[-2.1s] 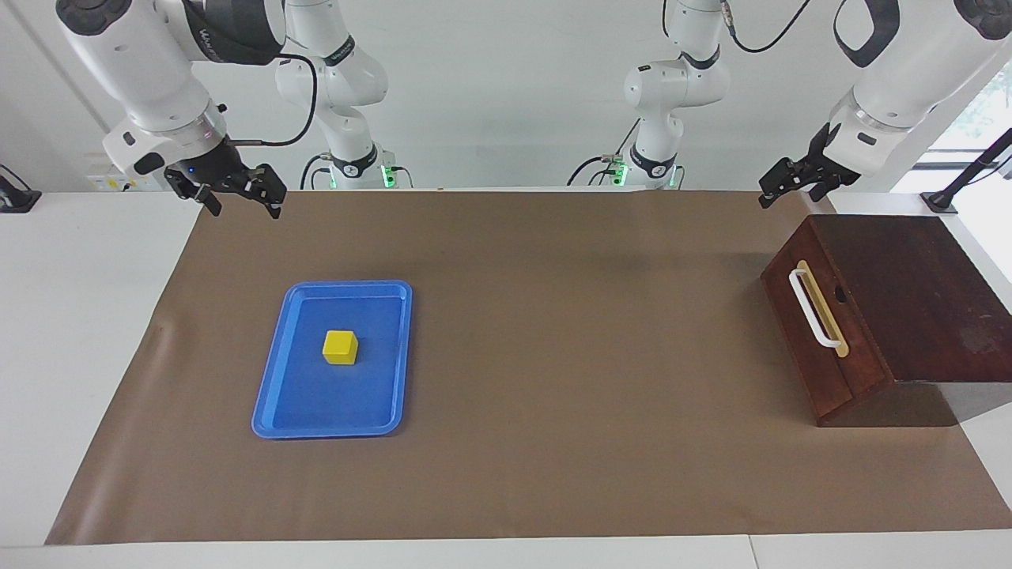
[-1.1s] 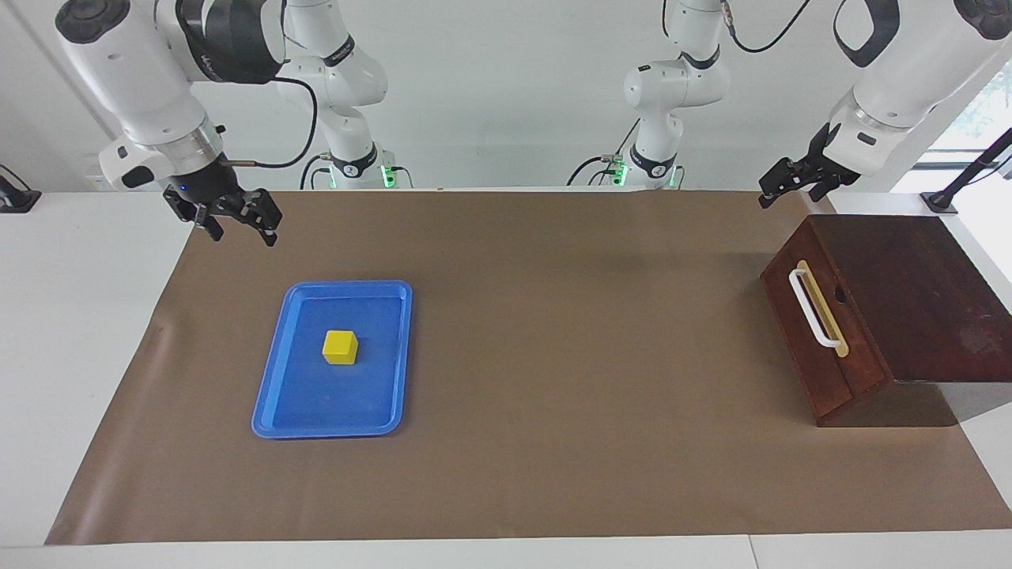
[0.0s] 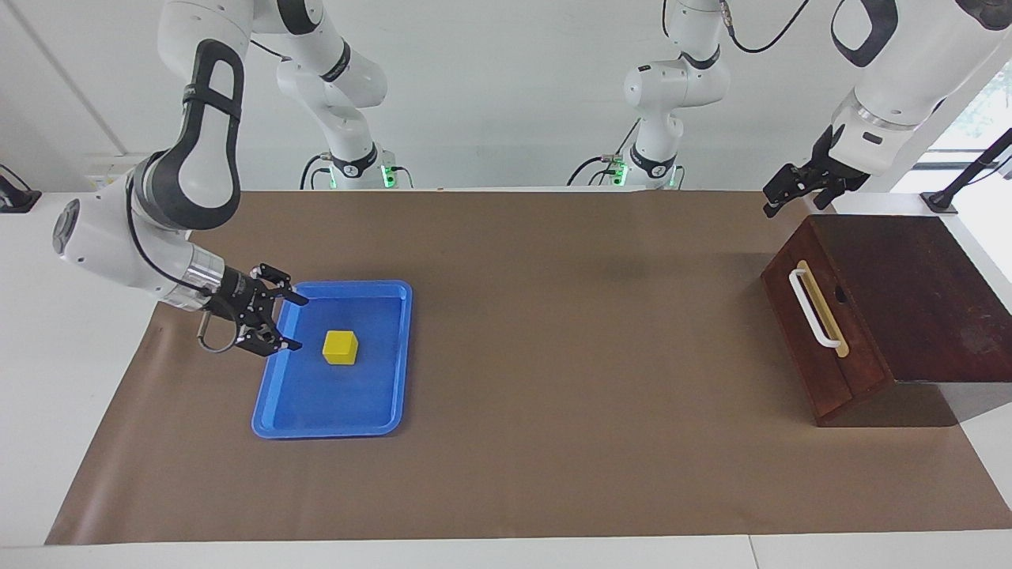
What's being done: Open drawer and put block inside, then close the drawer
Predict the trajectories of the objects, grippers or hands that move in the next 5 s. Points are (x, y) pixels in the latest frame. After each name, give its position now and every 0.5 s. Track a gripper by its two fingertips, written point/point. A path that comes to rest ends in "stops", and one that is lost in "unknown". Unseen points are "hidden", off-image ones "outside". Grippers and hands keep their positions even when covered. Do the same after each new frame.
yellow block: (340, 348) (340, 348) (340, 348) (340, 348) (340, 348) (342, 343) (344, 340) (343, 342) (381, 344) (477, 334) (534, 314)
wooden drawer with white handle: (879, 315) (879, 315) (879, 315) (879, 315) (879, 315) (864, 315) (849, 316) (839, 316) (814, 316) stops
robot's left gripper: (775, 217)/(822, 209) (780, 267)/(831, 255) (765, 318)/(815, 306) (769, 332)/(820, 321) (768, 342)/(818, 332) (743, 346)/(793, 335) (737, 347)/(786, 335) (728, 347)/(777, 336) (701, 348)/(749, 336) (695, 347)/(742, 336) (694, 339)/(742, 325)
robot's right gripper: (307, 308)/(301, 349) (317, 315)/(310, 355) (323, 322)/(315, 360) (330, 325)/(321, 362) (342, 326)/(334, 362) (343, 329)/(336, 359) (343, 333)/(339, 355) (340, 337)/(336, 359) (374, 339)/(372, 363) (467, 328)/(469, 353) (522, 308)/(526, 333)

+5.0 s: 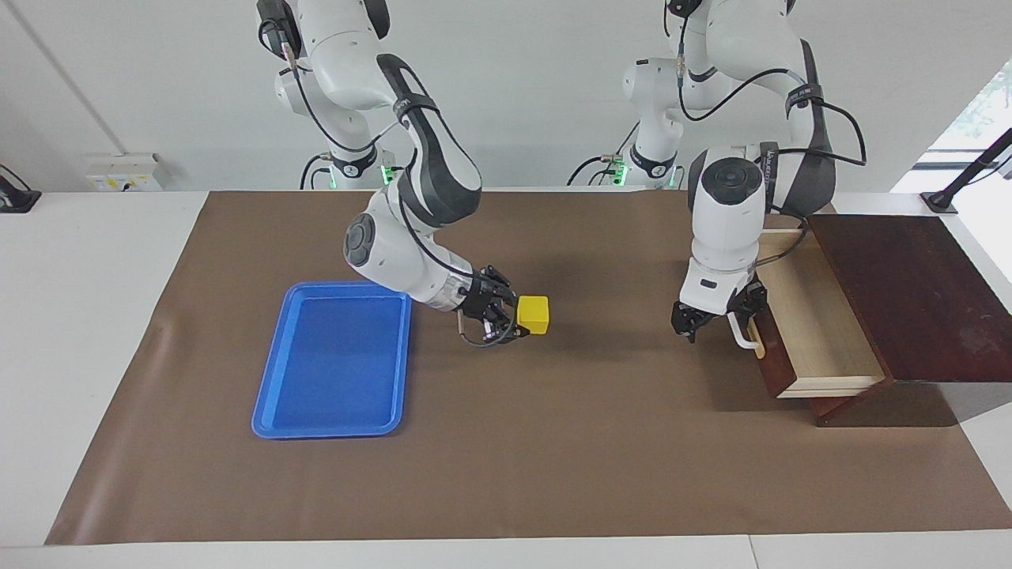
yellow block: (533, 315) (549, 310) (555, 310) (555, 310) (554, 311) (552, 313) (552, 315) (553, 314) (580, 307) (622, 298) (685, 297)
robot's left gripper: (694, 339)/(742, 325) (699, 330)/(736, 303) (679, 340)/(677, 298) (576, 333)/(574, 291) (569, 337)/(566, 296) (565, 330)/(564, 306) (565, 330)/(564, 306) (567, 329)/(566, 305) (569, 330)/(567, 305) (621, 316)/(617, 290) (786, 299)/(774, 273)
robot's right gripper: (522, 308)/(525, 333) (538, 307)/(543, 331) (543, 305)/(549, 328) (543, 305)/(549, 328) (543, 306)/(548, 329) (542, 310)/(546, 334) (542, 310)/(546, 334) (544, 309)/(548, 333) (541, 306)/(547, 336) (514, 309)/(519, 349) (394, 296)/(412, 331)

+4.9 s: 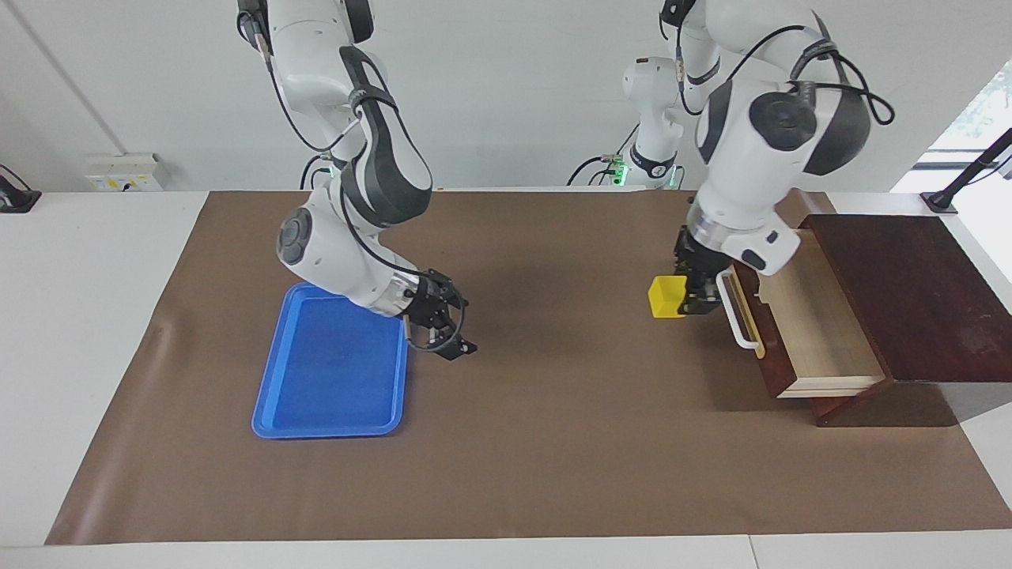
yellow block: (667, 297) (773, 295) (796, 298) (788, 301) (787, 302) (787, 302) (795, 302) (832, 302) hidden hidden hidden
wooden drawer with white handle: (806, 316) (806, 316) (806, 316) (806, 316) (806, 316) (806, 316) (814, 315) (857, 313) (878, 313) stops
robot's left gripper: (755, 305)/(745, 278) (852, 296)/(839, 271) (812, 311)/(802, 288) (803, 315)/(792, 291) (809, 313)/(792, 274) (746, 322)/(735, 283) (763, 322)/(752, 287) (830, 318)/(814, 282) (840, 317)/(823, 279) (811, 285)/(823, 250) (773, 222)/(813, 206)
robot's right gripper: (417, 300)/(431, 338) (297, 265)/(336, 286) (230, 216)/(280, 226) (232, 228)/(288, 228) stops

